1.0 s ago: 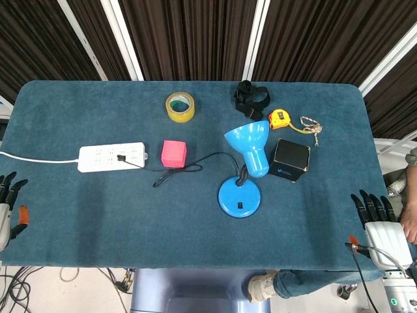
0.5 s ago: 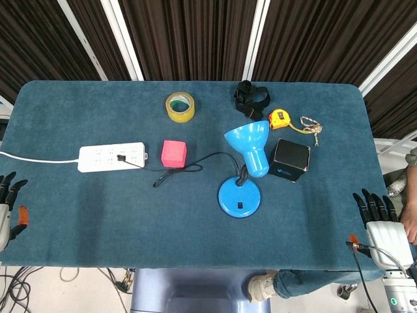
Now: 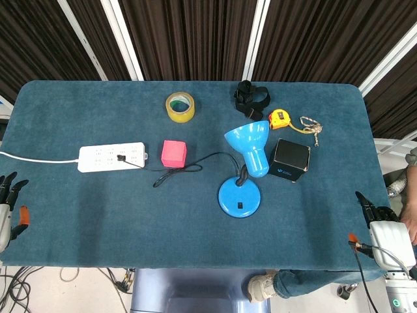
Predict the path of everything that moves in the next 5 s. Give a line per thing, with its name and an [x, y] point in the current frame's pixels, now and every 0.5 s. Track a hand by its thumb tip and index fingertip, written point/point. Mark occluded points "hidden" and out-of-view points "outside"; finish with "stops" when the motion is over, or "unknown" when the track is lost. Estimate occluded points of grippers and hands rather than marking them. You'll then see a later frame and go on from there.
right robot hand: [349, 243]/[356, 192] [320, 238]/[318, 192] [283, 236]/[274, 197] [266, 237]/[252, 201] [261, 238]/[245, 204] [258, 239]/[240, 205] [257, 239]/[240, 205] [258, 240]/[240, 206] [258, 241]/[240, 207] [261, 230]/[255, 191] [305, 235]/[305, 188]

